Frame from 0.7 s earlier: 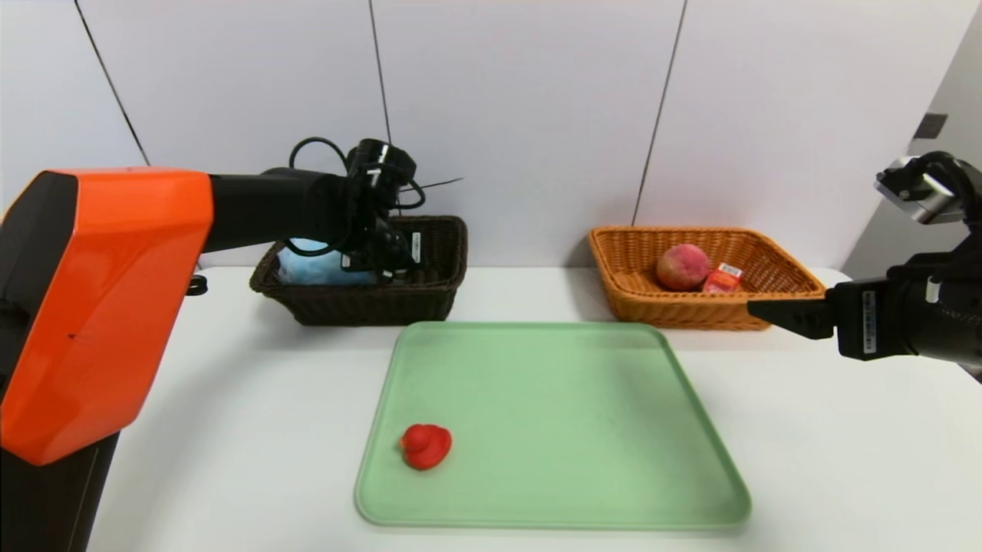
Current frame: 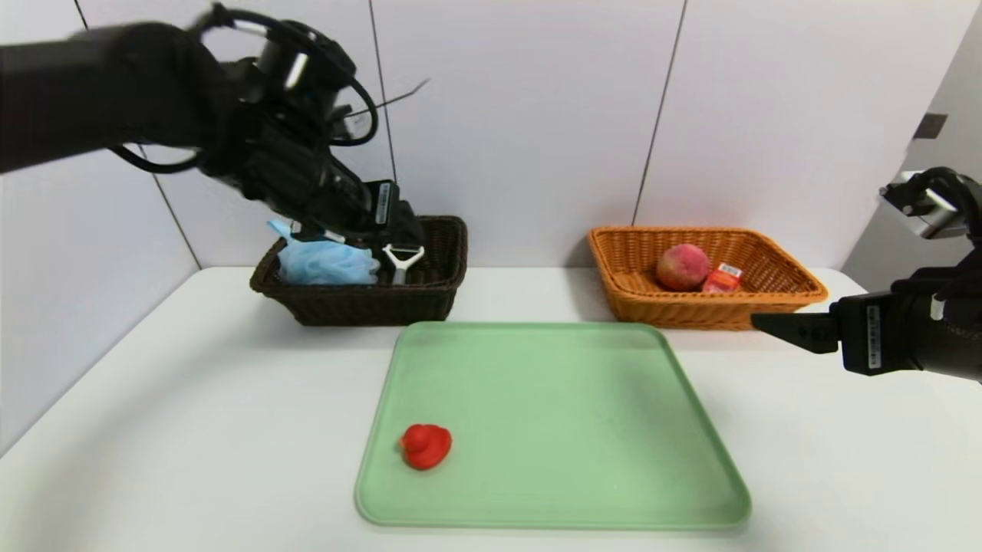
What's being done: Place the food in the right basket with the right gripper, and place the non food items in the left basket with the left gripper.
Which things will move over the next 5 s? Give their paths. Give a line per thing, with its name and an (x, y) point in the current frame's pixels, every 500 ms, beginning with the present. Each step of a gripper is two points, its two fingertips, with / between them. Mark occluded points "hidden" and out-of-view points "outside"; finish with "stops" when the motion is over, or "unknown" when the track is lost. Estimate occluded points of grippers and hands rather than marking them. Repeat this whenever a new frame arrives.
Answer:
robot's left gripper: (357, 241)/(418, 236) (328, 328)/(382, 344) (357, 362)/(394, 421) (374, 375)/(399, 457) (397, 387)/(418, 468) (416, 402)/(436, 481) (424, 419)/(442, 501) (428, 414)/(447, 494) (432, 410)/(451, 489) (428, 422)/(445, 498) (431, 440)/(439, 475)
robot's right gripper: (760, 322)/(845, 307) (759, 334)/(843, 319) (759, 344)/(843, 327) (759, 349)/(843, 332) (760, 355)/(845, 338) (760, 366)/(844, 349) (760, 369)/(844, 352) stops

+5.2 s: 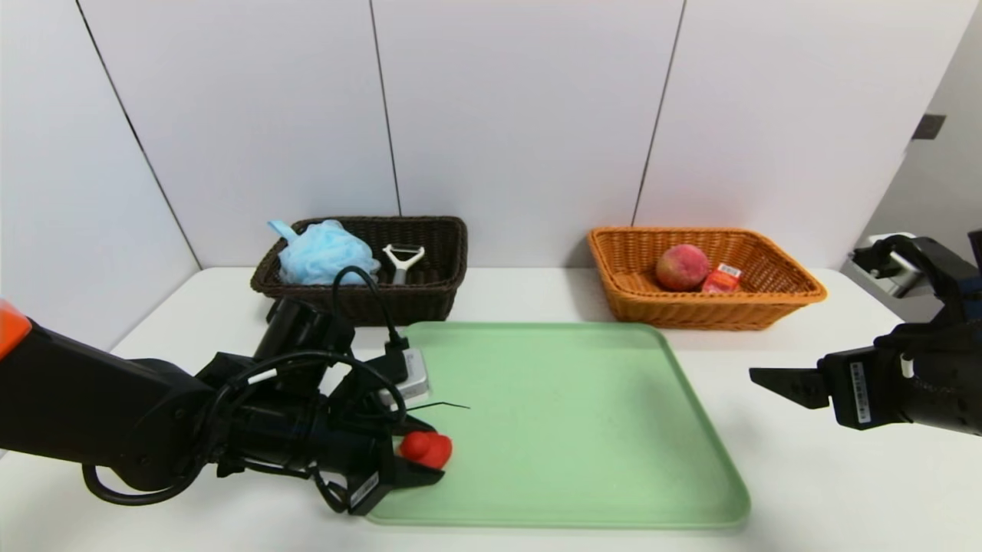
red toy duck: (427, 451) (435, 380) (420, 215) (393, 216) hidden (386, 274) (377, 284) stops
robot's left gripper: (431, 439)/(438, 473) (443, 374)/(456, 399) (416, 214)/(439, 219) (380, 224)/(402, 224) (381, 250)/(400, 250) (375, 251)/(408, 252) (355, 221)/(405, 221) (234, 179)/(313, 178) outside/(83, 212) outside outside
robot's right gripper: (758, 375)/(841, 357) (758, 375)/(842, 357) (754, 375)/(837, 358) (753, 378)/(836, 360) (743, 362)/(825, 346) (741, 363)/(822, 347) (742, 363)/(824, 347) (802, 360)/(894, 354) (876, 384)/(980, 381) (977, 448)/outside outside

